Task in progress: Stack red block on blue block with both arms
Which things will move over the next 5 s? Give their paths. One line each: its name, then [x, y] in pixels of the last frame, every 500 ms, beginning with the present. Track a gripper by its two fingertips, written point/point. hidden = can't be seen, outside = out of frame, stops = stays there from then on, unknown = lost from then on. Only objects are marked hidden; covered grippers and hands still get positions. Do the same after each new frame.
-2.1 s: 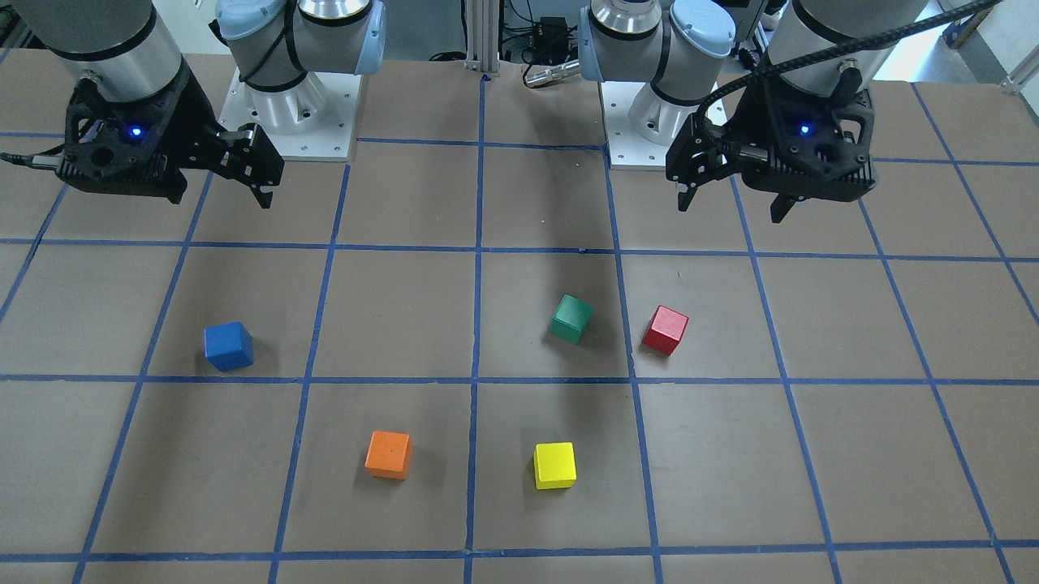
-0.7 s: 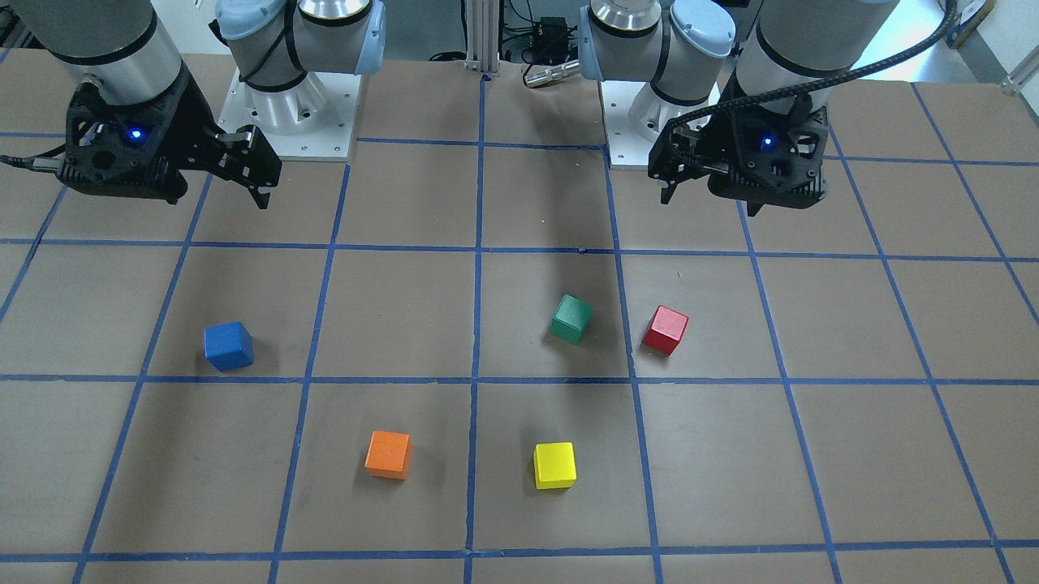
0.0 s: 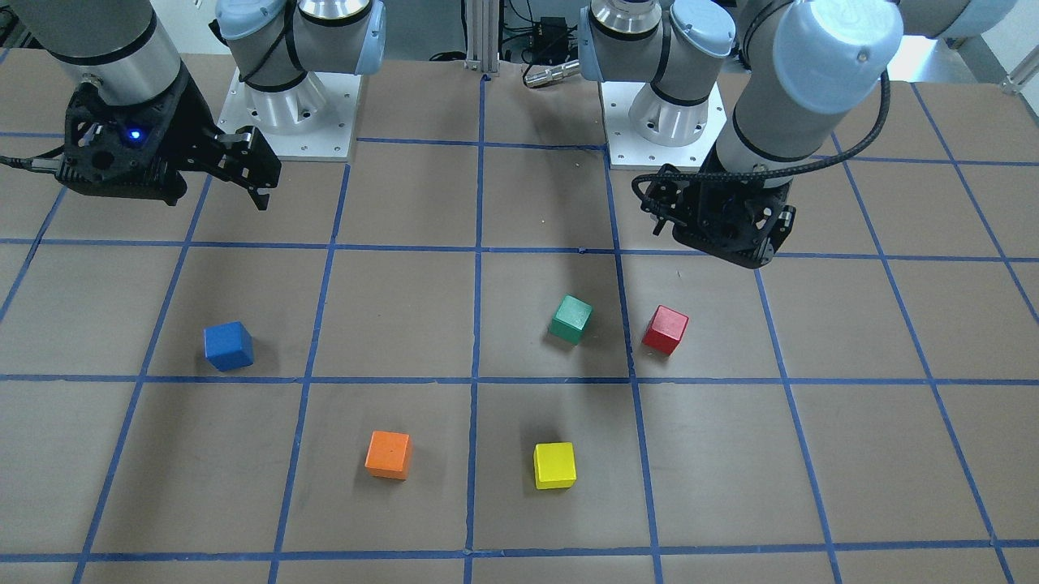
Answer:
red block: [666, 329] [666, 329] [666, 329] [666, 329] [666, 330] [666, 332] [615, 339] [581, 344] hidden hidden [482, 373]
robot's left gripper: [729, 248]/[656, 230] [709, 307]/[644, 291] [715, 317]/[655, 308] [697, 328]/[641, 318] [688, 336]/[636, 326] [681, 339]/[649, 334] [668, 349]/[631, 345] [562, 367]/[523, 368] [496, 386]/[459, 388] [500, 396]/[455, 399] [535, 390]/[469, 397]

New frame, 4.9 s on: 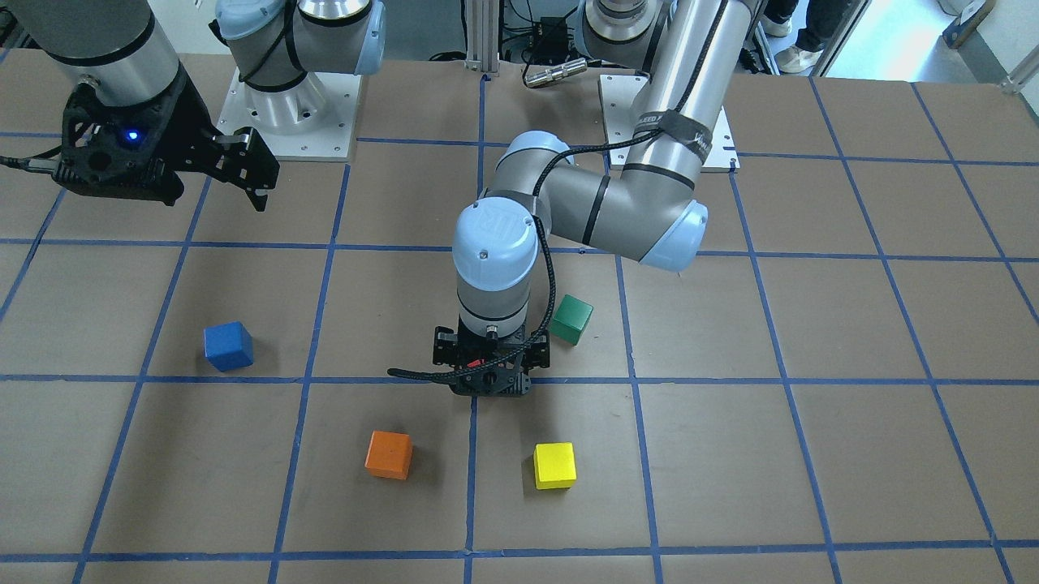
red block: [482, 373] [482, 373] [482, 373] [482, 373] [482, 373] [482, 373] [482, 373] [482, 373] [482, 373] [482, 373] [435, 368]
robot's left gripper: [521, 395]/[456, 400] [609, 354]/[536, 354] [717, 249]/[637, 239] [759, 216]/[675, 212] [775, 206]/[692, 206] stops
robot's right gripper: [261, 205]/[179, 200] [265, 217]/[184, 211] [280, 260]/[201, 251] [374, 322]/[300, 319] [452, 349]/[382, 352] [489, 360]/[425, 365] [506, 368]/[445, 372] [508, 372]/[449, 375] [516, 369]/[459, 374] [503, 372]/[469, 375] [495, 369]/[459, 372]

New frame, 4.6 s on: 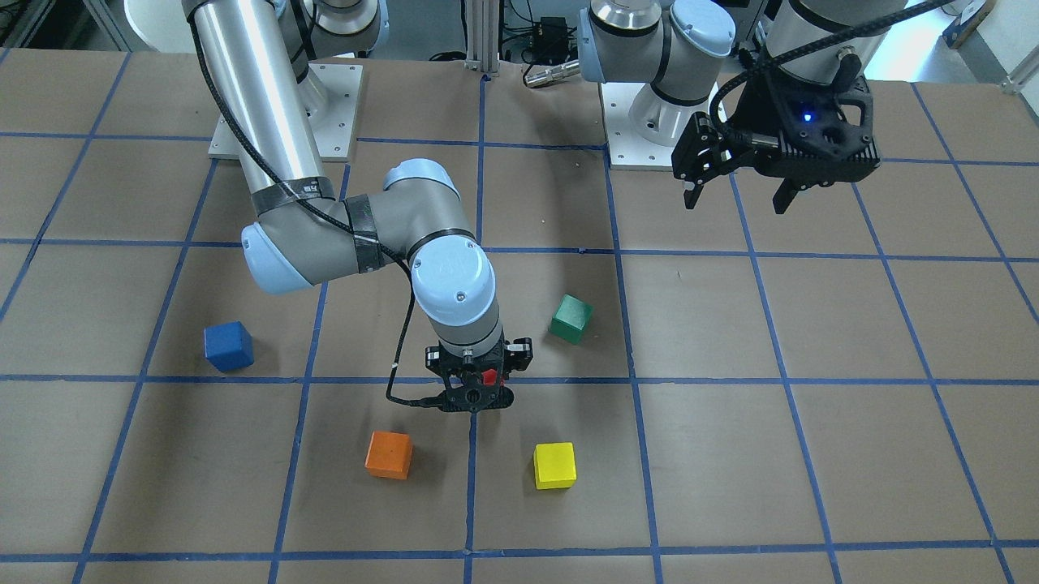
red block: [482, 373] [427, 367] [372, 362] [295, 355] [218, 348] [199, 344] [204, 341] [207, 338] stops
robot's right gripper: [503, 371]/[468, 374] [491, 368]/[454, 370] [392, 356]/[351, 360] [273, 342]/[231, 348] [223, 337]/[183, 348] [224, 335]/[185, 348] [231, 333]/[193, 345] [227, 331]/[190, 342] [232, 329]/[195, 340] [232, 330]/[194, 342] [238, 322]/[176, 340]

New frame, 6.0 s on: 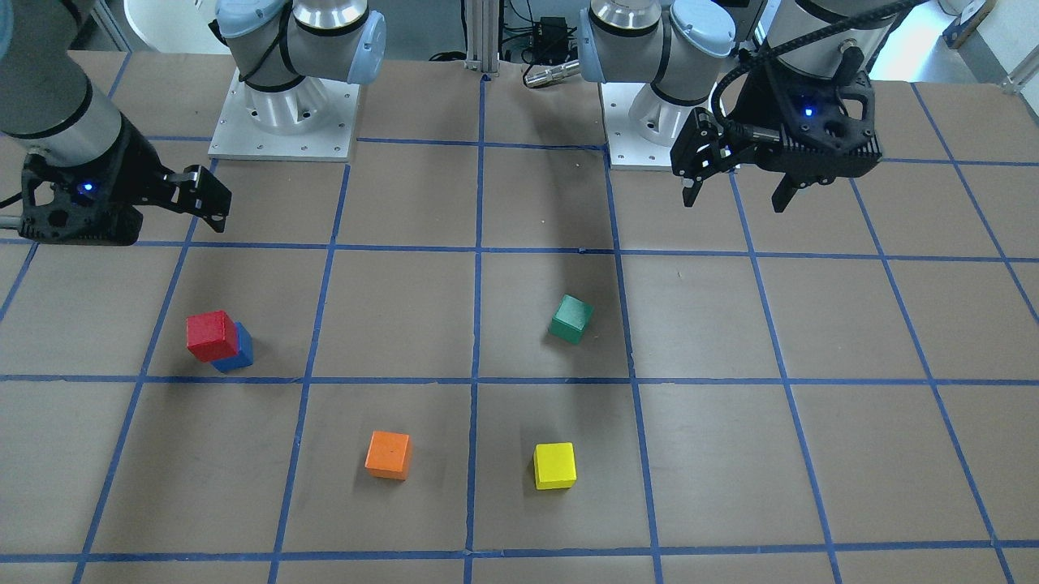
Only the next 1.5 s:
robot's right gripper: [222, 228]/[146, 227] [283, 213]/[206, 209] [288, 206]/[210, 202] [285, 201]/[207, 197]

